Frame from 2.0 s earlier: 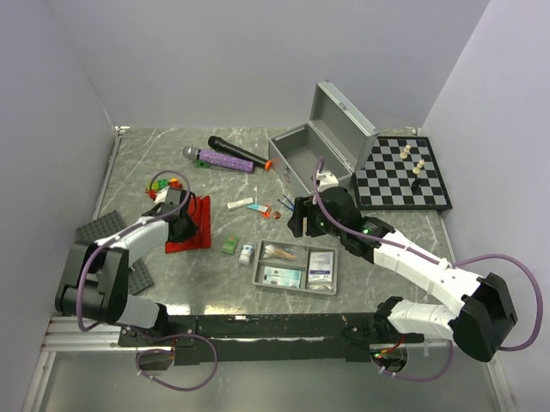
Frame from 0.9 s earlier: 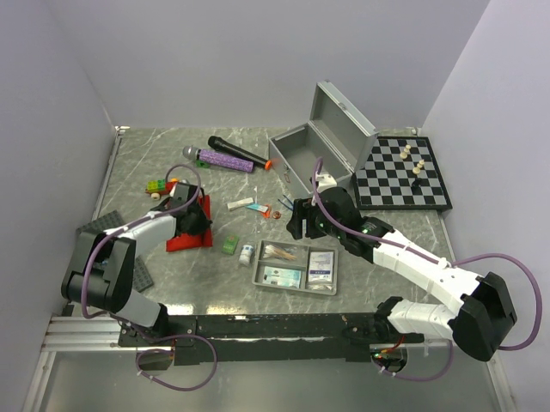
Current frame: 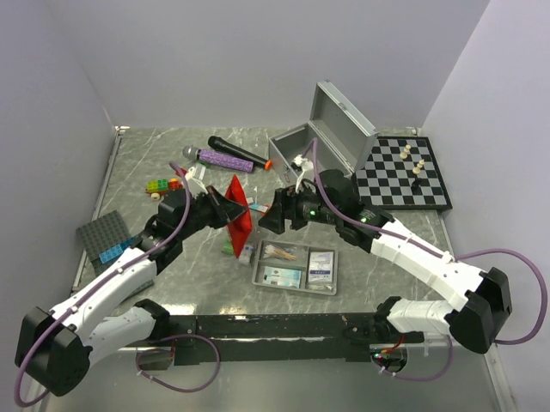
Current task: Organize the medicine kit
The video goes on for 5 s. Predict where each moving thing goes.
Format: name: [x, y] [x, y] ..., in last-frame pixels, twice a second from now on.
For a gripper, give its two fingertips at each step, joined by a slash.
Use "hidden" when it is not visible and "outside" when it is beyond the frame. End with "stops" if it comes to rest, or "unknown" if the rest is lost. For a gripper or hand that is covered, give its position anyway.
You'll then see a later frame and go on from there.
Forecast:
red pouch: [238, 215] [243, 215] [241, 205] [259, 195] [265, 237] [265, 276] [266, 282] [268, 282] [266, 278] [257, 251] [223, 226]
robot's left gripper: [245, 207]/[245, 207] [251, 207]/[251, 207] [254, 206]/[254, 206] [243, 198]/[254, 195] [235, 169]/[253, 187] [261, 226]/[261, 249] [268, 254]/[265, 275] [274, 273]/[274, 284] [275, 276]/[275, 276] [259, 237]/[259, 237] [209, 210]/[209, 210]
robot's right gripper: [259, 222]/[277, 214] [251, 229]/[269, 221] [254, 225]/[259, 223] [271, 219]/[271, 219] [293, 251]/[293, 251] [305, 283]/[305, 283] [303, 289]/[303, 289] [304, 284]/[304, 284] [305, 289]/[307, 268] [298, 235]/[324, 210] [254, 221]/[280, 210]

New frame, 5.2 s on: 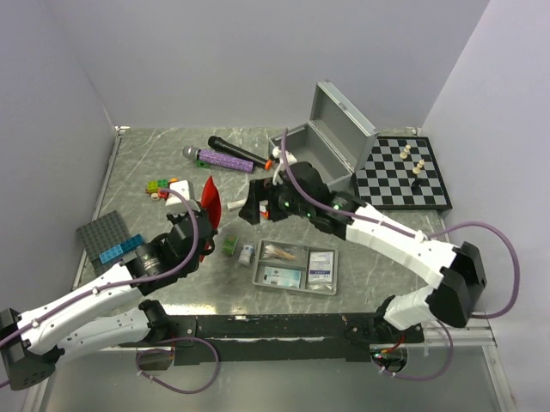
red pouch: [209, 215] [212, 210] [216, 212] [226, 213] [229, 213] [229, 213] [230, 213] [230, 207] [226, 212] stops
robot's left gripper: [205, 209]/[205, 209] [207, 204]/[207, 204] [208, 206]/[211, 205] [199, 208]/[225, 201] [215, 211]/[232, 206] [220, 212]/[225, 210] [220, 212]/[220, 212] [224, 202]/[224, 202] [218, 205]/[218, 205] stops
robot's right gripper: [240, 213]/[265, 207] [216, 205]/[237, 202] [224, 206]/[224, 206] [228, 204]/[228, 204] [233, 205]/[233, 205] [233, 204]/[233, 204] [238, 208]/[243, 207] [230, 207]/[250, 203] [239, 201]/[256, 199] [227, 203]/[246, 201] [232, 207]/[245, 206]

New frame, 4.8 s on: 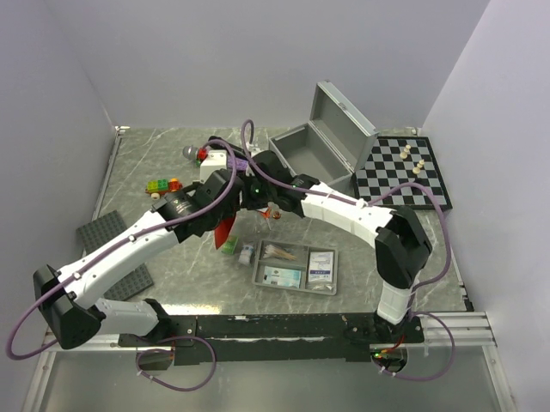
red pouch: [226, 212] [231, 215] [219, 215] [203, 225] [199, 228] [198, 228] [199, 227] [199, 229] [201, 228] [212, 224] [226, 217]
white bandage packet: hidden hidden hidden [240, 203] [240, 203] [240, 203] [241, 207] hidden [241, 206] [250, 207] [244, 211]
blue and white sachet: [257, 208] hidden [257, 208] [257, 208] [257, 208] [257, 208] [255, 217] [254, 220] [254, 221] [257, 221] hidden
robot's left gripper: [219, 204]/[219, 204] [212, 207]/[212, 207] [206, 207]/[206, 207] [191, 216]/[191, 216] [185, 222]/[185, 222] [182, 222]/[182, 222] [184, 221]/[184, 221] [185, 224]/[185, 224] [188, 223]/[188, 223] [200, 221]/[200, 221] [217, 213]/[217, 213]
robot's right gripper: [225, 205]/[242, 203] [240, 214]/[256, 212] [234, 206]/[252, 200] [245, 200]/[264, 193] [233, 196]/[253, 186] [229, 204]/[247, 195] [230, 219]/[248, 211] [236, 220]/[249, 213] [244, 215]/[246, 215] [257, 209]/[257, 209] [243, 224]/[243, 224]

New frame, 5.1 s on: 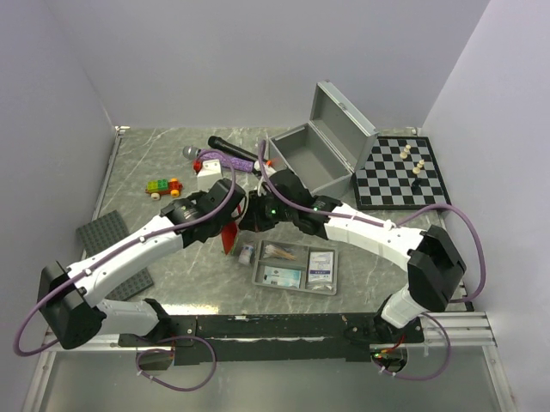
red pouch: [229, 216] [229, 215] [229, 215] [211, 214] [204, 218] [203, 219] [204, 220] [216, 221] [220, 215] [219, 215] [203, 215]
blue and white sachet: hidden [257, 221] [257, 221] [257, 221] [257, 221] [256, 222] [259, 225] [245, 211] [223, 213] hidden hidden
robot's left gripper: [220, 211]/[220, 211] [223, 210]/[223, 210] [219, 209]/[219, 209] [198, 209]/[198, 209] [194, 215]/[194, 215] [193, 215]/[193, 215] [194, 215]/[194, 215] [205, 215]/[205, 215] [210, 211]/[210, 211] [208, 210]/[208, 210] [191, 210]/[191, 210]
robot's right gripper: [241, 225]/[241, 225] [231, 220]/[234, 220] [231, 213]/[248, 211] [256, 213]/[271, 213] [252, 215]/[266, 216] [255, 216]/[261, 216] [261, 219]/[261, 219] [246, 204]/[246, 204] [219, 203]/[219, 203] [221, 205]/[235, 205] [266, 207]/[280, 206]

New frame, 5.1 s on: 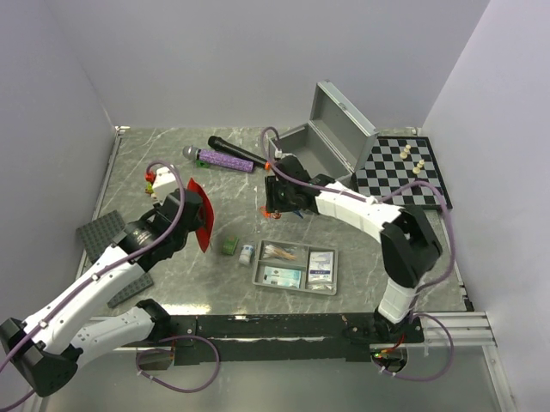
red pouch: [201, 215] [199, 222] [199, 223] [203, 223] [210, 223] [220, 220] [220, 220] [213, 221] [206, 225] stops
robot's left gripper: [191, 212]/[191, 212] [190, 218]/[190, 218] [190, 218]/[190, 218] [190, 219]/[190, 219] [201, 219]/[201, 219] [212, 215]/[212, 215] [212, 214]/[212, 214] [202, 214]/[202, 214] [195, 221]/[195, 221] stops
robot's right gripper: [267, 209]/[281, 207] [272, 212]/[284, 210] [274, 213]/[285, 211] [277, 213]/[283, 212] [262, 206]/[269, 204] [218, 209]/[224, 207] [214, 213]/[229, 209] [260, 199]/[268, 198] [265, 208]/[270, 207] stops

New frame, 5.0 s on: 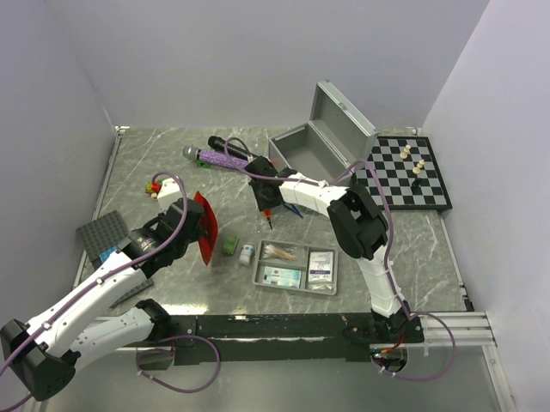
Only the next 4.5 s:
red pouch: [205, 228] [205, 229] [209, 229] [218, 223] [227, 217] [229, 217] [227, 217] [220, 217] [211, 227] [211, 228]
small orange-handled scissors: [266, 215] [270, 215] [269, 214] [251, 215] [232, 219] hidden hidden hidden hidden hidden
robot's left gripper: [196, 223]/[196, 223] [196, 224]/[196, 224] [200, 224]/[200, 224] [214, 215]/[214, 215] [219, 212]/[219, 212] [220, 212]/[220, 212] [217, 211]/[217, 211] [212, 211]/[212, 211] [203, 223]/[203, 223] [203, 224]/[203, 224]
robot's right gripper: [264, 208]/[269, 206] [267, 208]/[267, 208] [268, 204]/[268, 204] [242, 200]/[242, 200] [228, 211]/[228, 211] [222, 204]/[229, 204] [226, 203]/[241, 201] [250, 200]/[266, 197] [281, 207]/[301, 202] [280, 212]/[300, 207]

